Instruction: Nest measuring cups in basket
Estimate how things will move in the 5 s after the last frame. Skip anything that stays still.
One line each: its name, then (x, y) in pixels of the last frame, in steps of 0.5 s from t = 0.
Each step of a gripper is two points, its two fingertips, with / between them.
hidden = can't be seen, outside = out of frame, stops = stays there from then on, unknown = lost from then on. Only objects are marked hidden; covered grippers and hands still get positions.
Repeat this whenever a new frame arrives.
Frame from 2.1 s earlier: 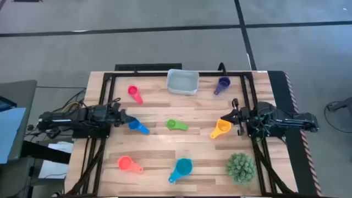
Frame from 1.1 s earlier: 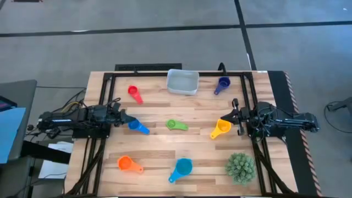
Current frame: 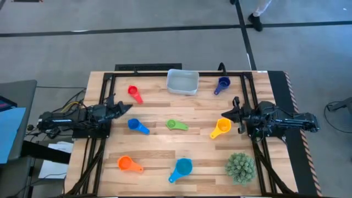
yellow measuring cup: (221, 128) (221, 128) (221, 128) (221, 128) (221, 128) (221, 128) (221, 128) (221, 128) (221, 128) (213, 136) (200, 149)
robot's left gripper: (132, 104)/(132, 104) (128, 97)/(128, 97) (129, 99)/(129, 99) (137, 106)/(137, 106) (145, 115)/(145, 115) (165, 123)/(165, 127) (183, 142)/(184, 148) (185, 143)/(185, 149) (184, 143)/(185, 148) (177, 129)/(178, 135) (165, 131)/(167, 137)
robot's right gripper: (222, 115)/(222, 114) (220, 106)/(220, 106) (216, 111)/(216, 110) (213, 118)/(213, 118) (206, 121)/(206, 120) (204, 128)/(206, 125) (222, 128)/(226, 125) (229, 124)/(233, 122) (228, 125)/(231, 123) (225, 126)/(226, 126) (210, 133)/(210, 133)

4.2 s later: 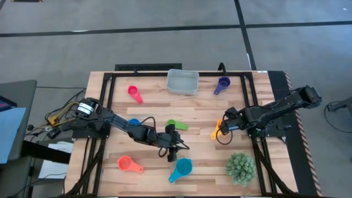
yellow measuring cup: (221, 128) (208, 141) (195, 154) (181, 167) (183, 170) (185, 167) stops
robot's left gripper: (184, 142)/(185, 147) (170, 129)/(172, 135) (165, 132)/(167, 138) (165, 134)/(166, 140) (165, 135)/(166, 140) (165, 131)/(167, 137) (169, 118)/(171, 123) (169, 109)/(170, 114) (164, 109)/(166, 114) stops
robot's right gripper: (228, 125)/(230, 124) (220, 128)/(220, 128) (201, 140)/(201, 140) (188, 160)/(188, 160) (190, 163)/(191, 162) (195, 153)/(200, 150) (211, 113)/(216, 110) (219, 89)/(224, 89) (222, 84)/(226, 83) (222, 81)/(226, 80) (215, 79)/(219, 78)

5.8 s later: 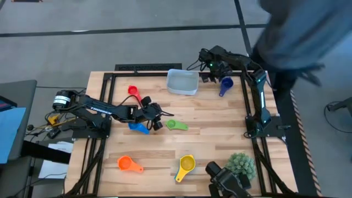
purple measuring cup: (226, 85) (227, 86) (227, 86) (227, 86) (221, 93) (208, 113) (201, 119) (198, 120) (197, 120) (195, 125) (191, 146)
robot's left gripper: (161, 108)/(163, 113) (161, 108)/(163, 113) (160, 109)/(162, 114) (160, 109)/(162, 114) (160, 109)/(162, 114) (160, 111)/(162, 116) (161, 113)/(163, 118) (159, 114)/(161, 119) (158, 115)/(160, 120) (158, 117)/(160, 122) (160, 124)/(161, 129)
robot's right gripper: (216, 84)/(220, 83) (219, 82)/(223, 80) (219, 87)/(223, 85) (222, 85)/(223, 84) (217, 91)/(217, 91) (203, 114)/(203, 113) (194, 122)/(197, 119) (198, 105)/(203, 101) (199, 113)/(202, 109) (199, 116)/(200, 116) (199, 147)/(200, 147)

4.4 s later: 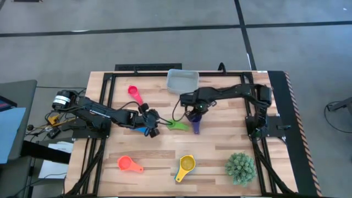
purple measuring cup: (195, 120) (192, 141) (188, 162) (187, 167) stops
robot's left gripper: (158, 117)/(160, 121) (159, 122)/(161, 127) (161, 132)/(162, 137) (160, 136)/(161, 141) (159, 136)/(160, 142) (153, 121)/(155, 126) (138, 116)/(142, 120) (133, 118)/(137, 120) (128, 140)/(132, 142) (123, 153)/(125, 155) (120, 157)/(122, 160)
robot's right gripper: (200, 114)/(200, 114) (198, 139)/(199, 139) (196, 162)/(197, 162) (195, 163)/(196, 163) (193, 162)/(197, 162) (196, 149)/(204, 147) (188, 130)/(193, 125) (183, 117)/(186, 113) (190, 115)/(191, 112) (193, 119)/(194, 116) (191, 127)/(192, 123)

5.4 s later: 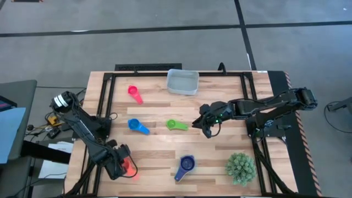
orange measuring cup: (127, 167) (133, 163) (152, 148) (175, 149) (185, 160) (183, 164) (182, 165) stops
robot's left gripper: (121, 159)/(122, 159) (133, 151)/(133, 151) (158, 136)/(158, 136) (182, 137)/(182, 137) (194, 150)/(194, 150) (192, 156)/(192, 156) (191, 158)/(190, 159) (188, 157)/(185, 159) (178, 154)/(178, 155) (151, 124)/(151, 124) (128, 119)/(132, 120)
robot's right gripper: (192, 127)/(192, 124) (202, 125)/(202, 121) (212, 121)/(213, 117) (217, 120)/(218, 116) (219, 118)/(220, 115) (219, 118)/(221, 115) (219, 118)/(221, 115) (217, 120)/(221, 116) (205, 128)/(207, 123) (195, 128)/(197, 123) (191, 122)/(193, 117)

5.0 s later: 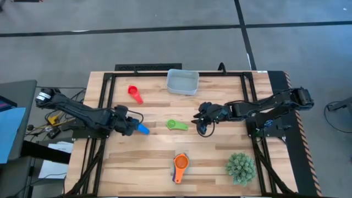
blue measuring cup: (137, 126) (137, 126) (140, 128) (143, 130) (151, 135) (163, 142) (170, 147) (176, 151) (179, 159) (179, 167) (180, 166)
robot's left gripper: (128, 119)/(132, 120) (126, 122)/(131, 123) (128, 123)/(129, 123) (138, 123)/(138, 123) (148, 127)/(148, 127) (163, 132)/(163, 132) (171, 134)/(171, 135) (177, 141)/(177, 141) (180, 148)/(180, 148) (180, 154)/(180, 154) (179, 154)/(180, 156)
robot's right gripper: (191, 122)/(193, 117) (191, 121)/(193, 116) (191, 121)/(193, 116) (191, 121)/(193, 116) (195, 118)/(195, 116) (205, 109)/(205, 108) (205, 110)/(206, 110) (206, 111)/(207, 110) stops

